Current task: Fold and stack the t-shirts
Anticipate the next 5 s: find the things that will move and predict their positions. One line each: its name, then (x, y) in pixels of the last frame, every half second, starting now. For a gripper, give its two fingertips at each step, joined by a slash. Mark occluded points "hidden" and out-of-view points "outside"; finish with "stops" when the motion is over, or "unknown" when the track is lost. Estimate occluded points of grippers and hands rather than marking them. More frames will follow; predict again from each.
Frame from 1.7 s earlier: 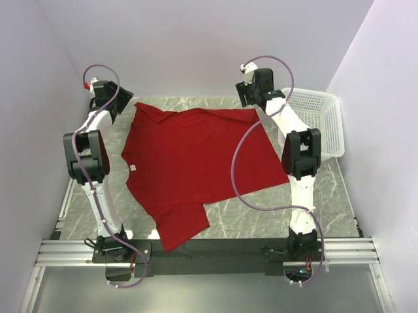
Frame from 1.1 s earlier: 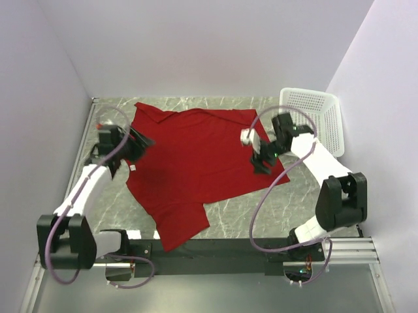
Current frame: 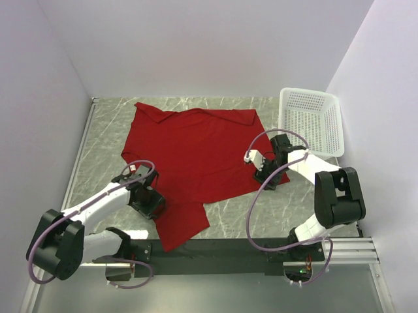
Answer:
red t-shirt: (197, 163) (199, 168) (204, 174) stops
robot's left gripper: (157, 216)/(164, 207) (158, 221)/(165, 211) (151, 232)/(158, 223) (152, 160)/(161, 145) (145, 112)/(152, 102) (146, 116)/(151, 108) (146, 115)/(150, 108) (147, 112)/(149, 109) (149, 110)/(149, 110) (146, 106)/(146, 106) (146, 103)/(146, 103)
robot's right gripper: (264, 188)/(267, 178) (269, 185)/(269, 185) (279, 208)/(279, 206) (257, 156)/(262, 148) (253, 126)/(259, 123) (256, 133)/(263, 130) (256, 138)/(262, 134) (255, 139)/(262, 135) (255, 139)/(262, 135) (260, 135)/(268, 131) (263, 138)/(270, 134)

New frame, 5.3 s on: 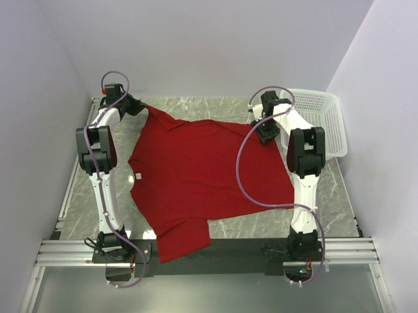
robot's left gripper: (147, 105)/(147, 105) (147, 104)/(147, 104) (146, 99)/(146, 99) (140, 92)/(140, 92) (138, 94)/(138, 94) (140, 94)/(140, 94) (140, 94)/(140, 94) (140, 97)/(140, 97) (142, 104)/(142, 104) (142, 107)/(142, 107) (143, 109)/(143, 109)
robot's right gripper: (263, 145)/(269, 141) (264, 140)/(266, 139) (261, 136)/(261, 136) (270, 117)/(270, 117) (272, 105)/(272, 105) (269, 100)/(269, 100) (267, 101)/(267, 101) (265, 105)/(265, 105) (265, 104)/(265, 104) (264, 113)/(264, 113) (263, 105)/(263, 105)

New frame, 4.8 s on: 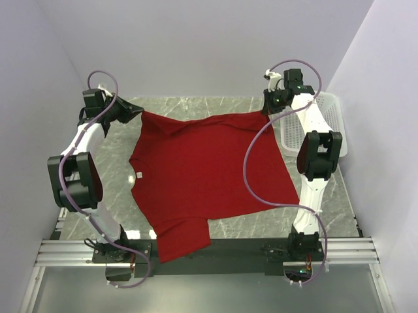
red t-shirt: (206, 173) (207, 172) (208, 174) (209, 178) (210, 183) stops
robot's left gripper: (143, 109)/(143, 109) (142, 109)/(142, 109) (143, 113)/(143, 113) (144, 128)/(144, 128) (146, 145)/(146, 145) (147, 149)/(147, 149) (146, 151)/(146, 151) (152, 165)/(152, 165) (152, 166)/(152, 166) (155, 164)/(155, 164) (156, 170)/(156, 170)
robot's right gripper: (262, 113)/(262, 113) (266, 99)/(266, 99) (262, 102)/(262, 102) (267, 110)/(267, 110) (268, 117)/(268, 117) (269, 118)/(269, 118) (272, 129)/(272, 129) (272, 140)/(272, 140) (278, 129)/(278, 129) stops

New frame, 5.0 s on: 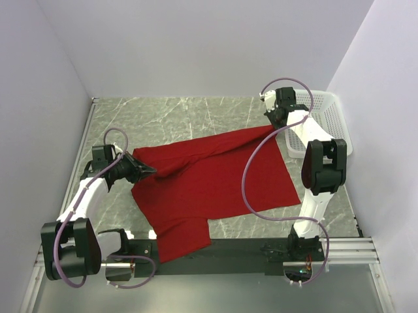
robot's left gripper: (156, 170)/(156, 170) (149, 166)/(152, 161) (143, 166)/(148, 158) (151, 178)/(154, 172) (168, 175)/(174, 170) (174, 173)/(182, 171) (175, 176)/(178, 175) (169, 167)/(169, 167) (155, 153)/(159, 152) (136, 150)/(146, 146) (127, 155)/(137, 150)
robot's right gripper: (279, 128)/(279, 128) (265, 131)/(272, 126) (215, 176)/(215, 168) (189, 169)/(191, 165) (198, 161)/(202, 158) (212, 153)/(216, 151) (212, 154)/(216, 152) (211, 155)/(215, 153) (195, 160)/(198, 157) (178, 169)/(184, 167) (170, 164)/(177, 163)

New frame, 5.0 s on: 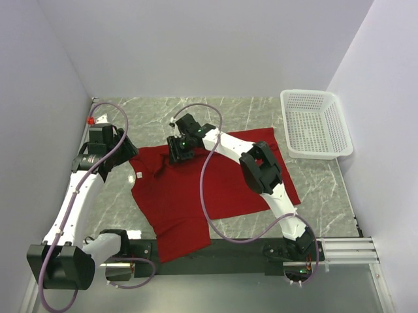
robot's left gripper: (127, 155)/(137, 150) (127, 155)/(137, 149) (127, 157)/(137, 151) (128, 158)/(137, 152) (129, 159)/(138, 154) (131, 161)/(141, 155) (136, 165)/(145, 160) (138, 167)/(147, 161) (145, 170)/(151, 165) (143, 163)/(148, 159) (145, 161)/(145, 160)
robot's right gripper: (169, 165)/(177, 163) (169, 166)/(175, 164) (174, 165)/(174, 165) (169, 168)/(175, 165) (172, 167)/(174, 165) (173, 162)/(174, 161) (181, 171)/(181, 171) (187, 176)/(187, 176) (189, 178)/(189, 178) (188, 175)/(188, 175) (188, 175)/(188, 175)

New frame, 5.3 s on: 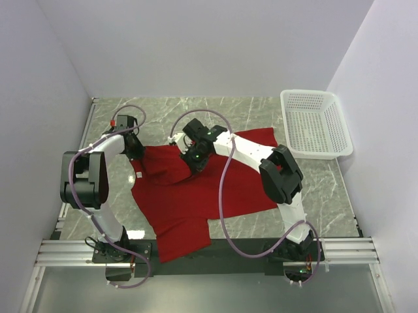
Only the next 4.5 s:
robot's right gripper: (193, 173)/(193, 173) (193, 178)/(196, 171) (166, 197)/(164, 187) (160, 186)/(161, 177) (158, 187)/(160, 179) (160, 183)/(160, 183) (157, 185)/(157, 185) (156, 192)/(156, 192) (162, 191)/(162, 184) (219, 134)/(223, 128)

